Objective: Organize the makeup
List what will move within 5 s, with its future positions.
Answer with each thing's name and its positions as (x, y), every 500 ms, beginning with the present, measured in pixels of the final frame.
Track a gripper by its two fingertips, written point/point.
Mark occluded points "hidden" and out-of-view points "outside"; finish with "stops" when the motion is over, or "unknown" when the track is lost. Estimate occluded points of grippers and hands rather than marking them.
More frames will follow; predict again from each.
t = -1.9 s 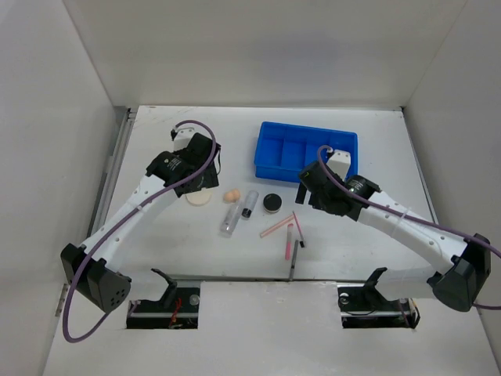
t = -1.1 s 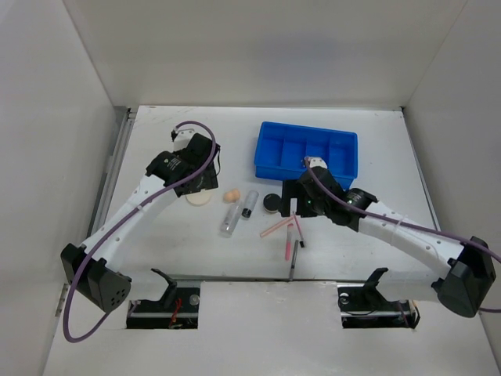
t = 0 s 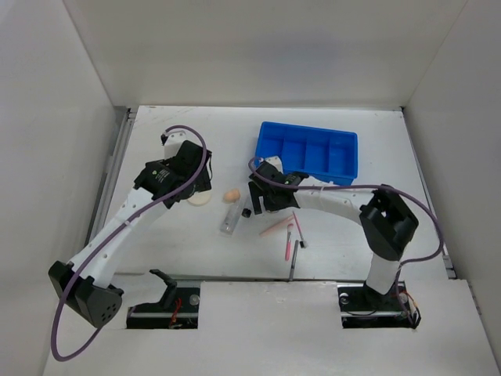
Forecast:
round black-lidded jar: (272, 203) (272, 203) (273, 203) (284, 174) (286, 140) (297, 146) (296, 152) stops
clear plastic bottle: (231, 219) (231, 219) (231, 219) (231, 219) (231, 219) (231, 219) (231, 219) (231, 219) (232, 218) (240, 193) (261, 155)
robot's left gripper: (167, 189)/(198, 182) (168, 189)/(199, 183) (167, 190)/(198, 184) (168, 190)/(198, 184) (174, 187)/(204, 183) (177, 189)/(208, 186) (189, 191)/(219, 190) (222, 203)/(245, 208) (224, 221)/(241, 226) (223, 217)/(232, 220) (260, 155)/(270, 157)
robot's right gripper: (261, 208)/(285, 202) (261, 210)/(284, 204) (266, 203)/(282, 200) (275, 174)/(293, 173) (280, 135)/(298, 137) (290, 143)/(308, 145) (291, 137)/(315, 141) (320, 138)/(348, 144) (321, 145)/(349, 151) (321, 145)/(349, 151) (328, 143)/(357, 151)

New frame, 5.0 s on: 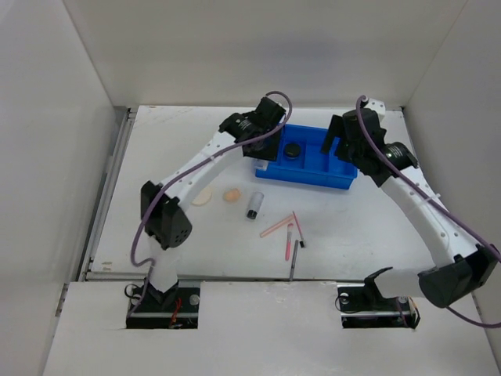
clear plastic bottle: (263, 154) (272, 144) (270, 150) hidden (268, 147) stops
small bottle with black cap: (254, 205) (254, 205) (254, 205) (254, 205) (254, 205) (254, 198) (269, 149) (269, 148) (274, 154) stops
robot's left gripper: (260, 155)/(270, 157) (271, 145)/(279, 146) (264, 136)/(287, 136) (261, 173)/(280, 178) (249, 199)/(267, 204) (252, 197)/(259, 199) (269, 138)/(277, 139) (264, 140)/(281, 142) (256, 128)/(279, 130) (221, 173)/(249, 176) (217, 174)/(246, 176)
robot's right gripper: (328, 143)/(357, 151) (344, 148)/(373, 159) (344, 154)/(373, 165) (342, 165)/(370, 176) (342, 166)/(370, 176) (342, 165)/(371, 176) (344, 164)/(373, 175) (342, 166)/(371, 175) (335, 168)/(362, 177) (296, 202)/(320, 205) (289, 206)/(311, 209)

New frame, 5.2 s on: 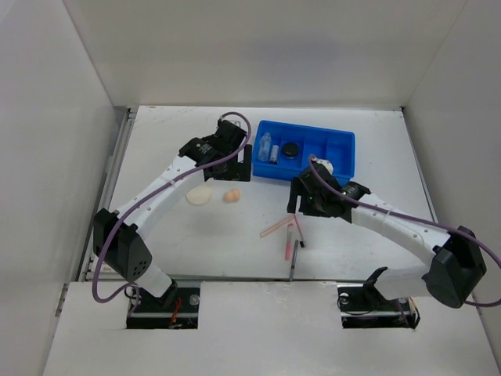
thin pink brush with black head: (299, 230) (299, 230) (299, 230) (299, 230) (299, 230) (299, 230) (301, 228) (311, 211) (327, 152) (319, 152) (313, 157)
robot's left gripper: (215, 175)/(244, 177) (215, 178)/(244, 180) (215, 179)/(244, 181) (215, 179)/(244, 182) (215, 180)/(244, 183) (215, 181)/(243, 184) (215, 181)/(243, 184) (214, 183)/(242, 186) (210, 180)/(238, 184) (207, 181)/(235, 186) (202, 177)/(232, 180)
robot's right gripper: (288, 208)/(311, 210) (300, 223)/(312, 224) (295, 226)/(307, 227) (294, 224)/(305, 224) (293, 226)/(304, 226) (296, 223)/(303, 224) (299, 224)/(302, 224) (309, 202)/(310, 202) (331, 140)/(332, 140) (317, 135)/(330, 138) (295, 173)/(314, 178)

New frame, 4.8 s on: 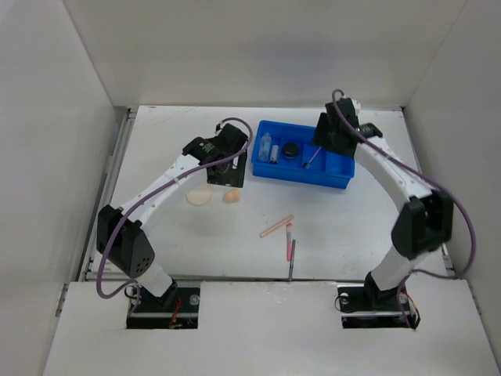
pink makeup brush with silver ferrule: (289, 242) (289, 242) (289, 242) (289, 242) (289, 241) (286, 230) (314, 150) (320, 149) hidden (319, 157) (319, 157)
peach cosmetic stick: (276, 226) (276, 226) (276, 226) (276, 226) (276, 226) (274, 223) (270, 217) (267, 213) (267, 212) (269, 216) (270, 218)
robot's right gripper: (314, 144)/(333, 150) (280, 222)/(298, 223) (275, 245)/(287, 244) (280, 243)/(290, 243) (282, 244)/(290, 244) (284, 230)/(286, 230) (313, 146)/(315, 146) (315, 135)/(329, 138) (311, 168)/(327, 172) (287, 262)/(307, 262) (284, 260)/(290, 260)

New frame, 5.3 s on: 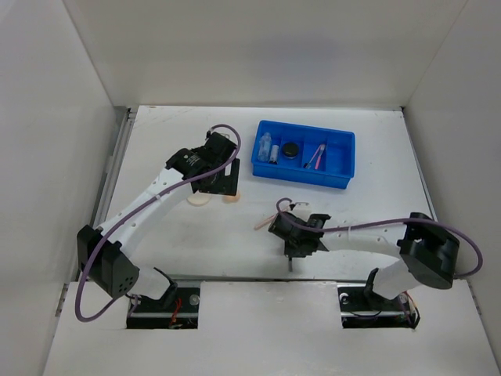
gray makeup pencil: (290, 251) (315, 168) (320, 150) (318, 155) (316, 157) (316, 157) (316, 157) (316, 157) hidden hidden (315, 157)
peach cosmetic stick: (271, 219) (271, 219) (271, 219) (271, 219) (271, 219) (270, 217) (276, 212) (300, 175) hidden hidden (306, 156)
robot's left gripper: (199, 187)/(229, 191) (200, 187)/(229, 191) (199, 186)/(229, 192) (197, 186)/(227, 191) (195, 185)/(225, 190) (189, 190)/(219, 195) (187, 191)/(218, 196) (188, 190)/(218, 194) (190, 191)/(220, 195) (173, 185)/(204, 186) (132, 193)/(159, 177)
robot's right gripper: (290, 253)/(291, 253) (318, 157)/(319, 157) (322, 137)/(326, 138) (309, 154)/(326, 158) (271, 212)/(288, 217) (265, 212)/(277, 219) (274, 215)/(274, 215) (314, 157)/(315, 157) (325, 141)/(327, 141) (310, 135)/(321, 137) (222, 196)/(243, 194)

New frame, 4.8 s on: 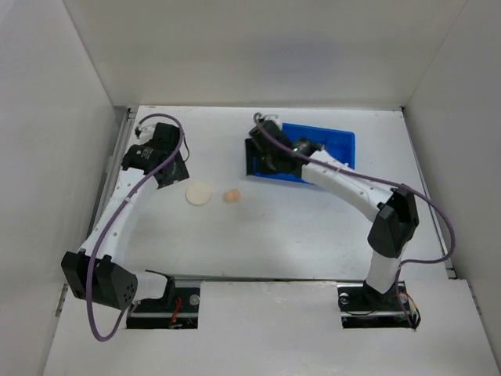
peach makeup sponge: (232, 196) (232, 196) (232, 193) (274, 159) (341, 143) (336, 163) stops
round cream powder puff: (199, 193) (199, 193) (199, 193) (199, 193) (199, 193) (199, 193) (199, 193) (199, 195) (198, 195) (256, 149) (335, 136)
robot's left gripper: (145, 188)/(175, 178) (130, 193)/(157, 174) (134, 196)/(161, 178) (138, 192)/(166, 175) (141, 190)/(169, 174) (141, 190)/(169, 175) (131, 193)/(158, 175) stops
robot's right gripper: (250, 168)/(269, 167) (218, 193)/(240, 193) (229, 191)/(233, 191) (291, 135)/(291, 135) (348, 139)/(350, 140) (330, 132)/(347, 140) (193, 197)/(216, 192) (198, 193)/(216, 189) (202, 194)/(210, 193) (236, 169)/(236, 169) (362, 136)/(362, 136)

